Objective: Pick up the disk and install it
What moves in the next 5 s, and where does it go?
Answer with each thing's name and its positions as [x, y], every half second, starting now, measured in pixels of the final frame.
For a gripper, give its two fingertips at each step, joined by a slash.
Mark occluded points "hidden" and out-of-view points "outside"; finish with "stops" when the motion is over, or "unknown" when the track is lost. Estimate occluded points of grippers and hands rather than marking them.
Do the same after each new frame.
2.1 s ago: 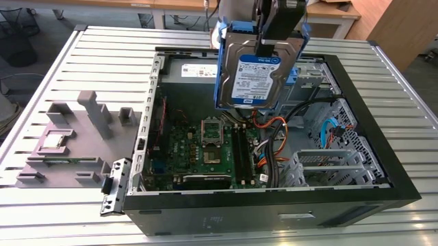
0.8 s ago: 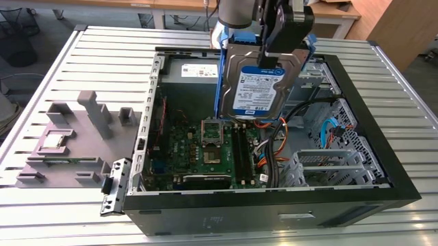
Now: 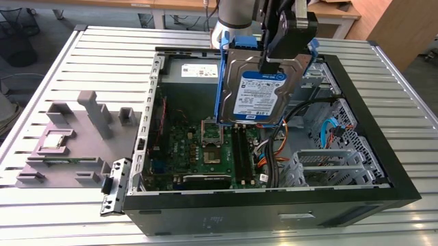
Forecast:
hard disk in blue caddy: [263, 83] [267, 84] [271, 85] [275, 85] [279, 86] [282, 87] [284, 90] [285, 92] [287, 95] [289, 99] [290, 103]
gripper: [264, 58]/[266, 72] [265, 59]/[267, 72] [271, 59]/[273, 73] [278, 60]/[281, 73] [283, 61]/[287, 74] [285, 63]/[289, 76] [287, 65]/[290, 79] [288, 68]/[292, 82] [290, 71]/[294, 86] [291, 75]/[295, 90] [293, 79]/[298, 95]

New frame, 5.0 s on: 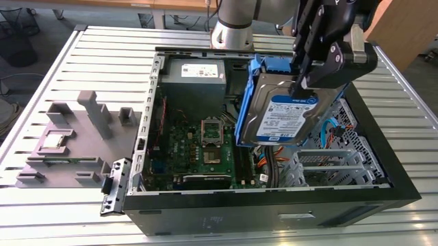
hard disk in blue caddy: [290, 103] [294, 105] [304, 108] [312, 109] [323, 111] [334, 112] [343, 114] [351, 115] [353, 115] stops
gripper: [293, 79]/[298, 95] [299, 82]/[304, 98] [309, 85]/[314, 101] [319, 86]/[324, 103] [333, 88]/[339, 104] [344, 89]/[351, 106] [355, 90]/[363, 107] [366, 91]/[374, 107] [369, 90]/[377, 107] stops

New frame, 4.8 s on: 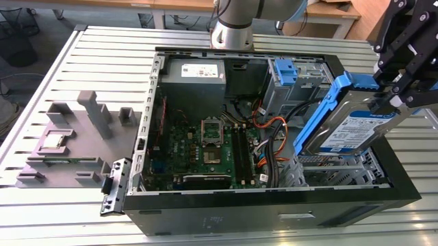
hard disk in blue caddy: [356, 115] [356, 114] [356, 113] [355, 114] [357, 114] [360, 115] [360, 118] [361, 121] [361, 122] stops
gripper: [370, 91]/[378, 108] [370, 91]/[378, 108] [369, 89]/[377, 105] [369, 91]/[376, 108] [369, 92]/[376, 109] [374, 93]/[382, 109] [375, 96]/[383, 112] [374, 99]/[382, 116] [376, 100]/[384, 117] stops

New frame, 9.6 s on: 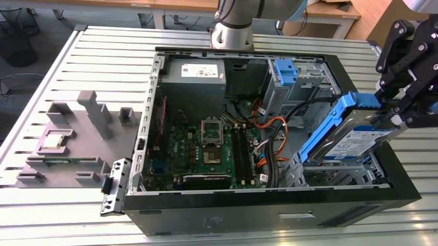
hard disk in blue caddy: [357, 128] [355, 130] [354, 131] [352, 133] [351, 134] [349, 137] [346, 140] [342, 143] [339, 146] [335, 150] [329, 154]
gripper: [373, 106]/[381, 123] [373, 107]/[381, 123] [372, 108]/[380, 124] [370, 110]/[378, 127] [368, 113]/[375, 129] [365, 116]/[372, 132] [362, 120]/[369, 136] [359, 125]/[365, 140] [356, 128]/[362, 144] [353, 132]/[359, 147] [353, 130]/[360, 148]

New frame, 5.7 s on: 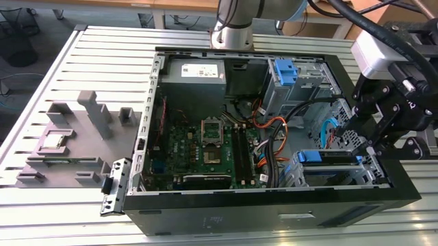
gripper: [352, 128]/[361, 151] [349, 131]/[358, 154] [346, 134]/[354, 157] [342, 137]/[351, 160] [339, 139]/[347, 161] [339, 138]/[347, 160] [339, 138]/[347, 160] [340, 137]/[348, 159] [341, 135]/[349, 157] stops

